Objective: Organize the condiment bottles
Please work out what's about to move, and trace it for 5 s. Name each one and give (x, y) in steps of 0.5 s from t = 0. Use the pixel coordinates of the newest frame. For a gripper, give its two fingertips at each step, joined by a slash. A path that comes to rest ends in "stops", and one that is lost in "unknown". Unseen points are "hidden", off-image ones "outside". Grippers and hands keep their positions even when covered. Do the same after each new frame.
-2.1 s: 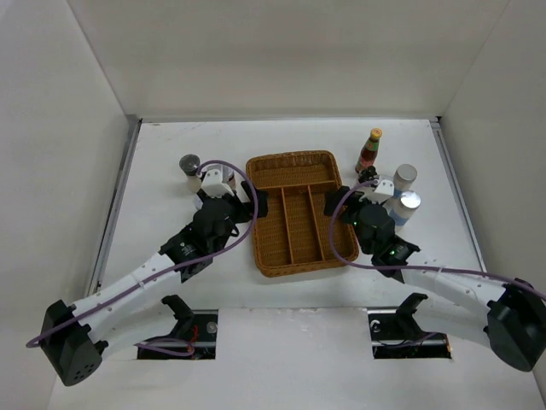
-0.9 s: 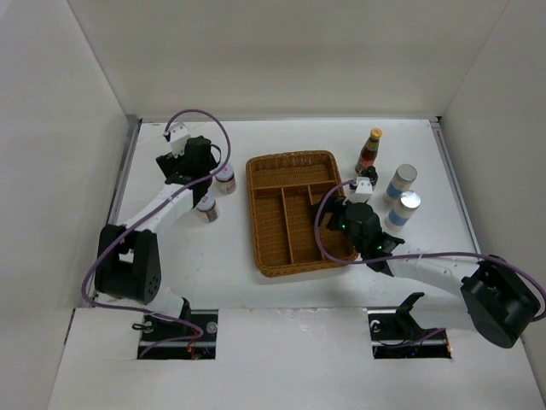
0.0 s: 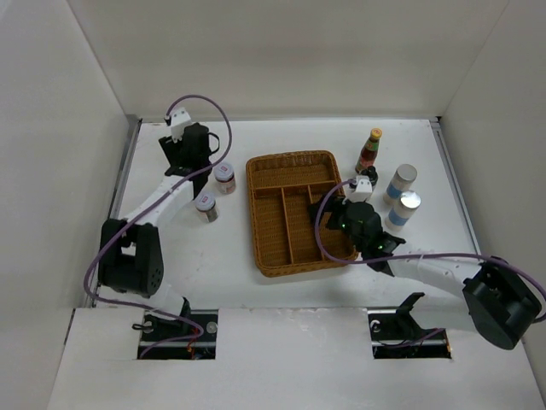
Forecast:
grey-capped grinder: hidden (263, 135) hidden hidden (267, 168) stops
black-capped white bottle: (364, 184) (364, 184) (364, 184) (364, 184) (364, 184) (364, 184) (364, 184) (334, 172) (297, 162) (298, 167) (298, 167)
robot's left gripper: (176, 153)/(194, 145) (243, 115)/(264, 111) (259, 141)/(278, 140) (251, 159)/(280, 156) (248, 162)/(277, 160) (246, 201)/(272, 199) (250, 199)/(275, 198) (242, 203)/(268, 200) stops
robot's right gripper: (308, 205)/(332, 206) (320, 198)/(342, 199) (324, 196)/(346, 199) (324, 196)/(348, 200) (354, 164)/(368, 168) (357, 173)/(382, 181) (360, 172)/(378, 178) (326, 149)/(347, 152) (291, 162)/(309, 162) (288, 150)/(316, 150) (371, 114)/(400, 122)

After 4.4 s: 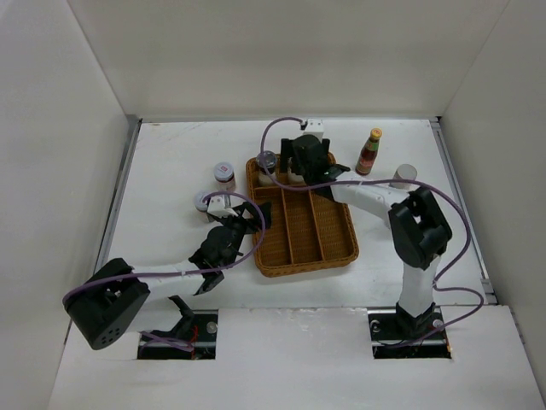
red sauce bottle with yellow cap: (369, 151) (369, 151) (369, 151) (369, 151) (359, 143) (326, 160) (325, 162) stops
robot's left gripper: (244, 204)/(269, 202) (245, 205)/(270, 202) (245, 206)/(270, 203) (247, 207)/(272, 205) (247, 207)/(272, 204) (246, 207)/(271, 204) (246, 206)/(271, 204) (246, 206)/(271, 203) (230, 186)/(255, 179) (192, 200)/(219, 187) (196, 202)/(213, 195)
robot's right gripper: (285, 159)/(311, 159) (369, 107)/(399, 116) (363, 134)/(385, 138) (369, 133)/(379, 135) (359, 125)/(371, 127) (322, 137)/(334, 137) (317, 143)/(333, 143) (317, 133)/(343, 133) (339, 152)/(344, 153) (328, 202)/(351, 202) (323, 204)/(346, 204)

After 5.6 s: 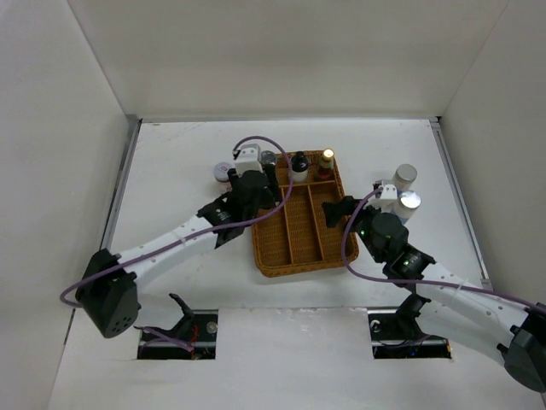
small white-lidded jar: (224, 178) (224, 178) hidden hidden hidden hidden hidden (273, 232) stops
robot's left gripper: (255, 184)/(275, 182) (263, 194)/(282, 194) (239, 176)/(266, 172) (209, 173)/(234, 165) (215, 181)/(233, 176) (243, 190)/(264, 192) (265, 222)/(283, 230) (260, 216)/(289, 226) (216, 204)/(246, 198) (212, 211)/(240, 201) (217, 211)/(244, 201)
robot's right gripper: (323, 203)/(347, 203) (324, 204)/(348, 204) (325, 203)/(349, 204) (323, 204)/(348, 205) (323, 204)/(348, 205) (327, 202)/(349, 203) (347, 197)/(349, 197) (349, 177)/(377, 183) (394, 182)/(424, 196) (398, 190)/(426, 204) (395, 191)/(414, 200)

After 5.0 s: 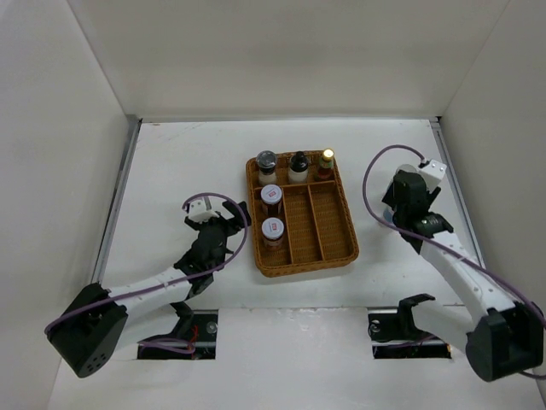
blue-labelled silver-lidded shaker: (398, 206) (347, 185) (330, 192) (326, 194) stops
blue-labelled silver-lidded shaker: (400, 184) (400, 184) (400, 184) (400, 184) (400, 184) (400, 184) (400, 184) (365, 204) (342, 222) (336, 230) (336, 230)
robot's right gripper: (395, 191)/(414, 200) (343, 166)/(364, 170) (323, 169)/(343, 170) (319, 179)/(338, 180) (337, 161)/(366, 166) (397, 168)/(424, 182) (397, 169)/(414, 178) (373, 180)/(395, 186) (326, 214)/(347, 212) (324, 221)/(351, 220) (360, 183)/(387, 192)

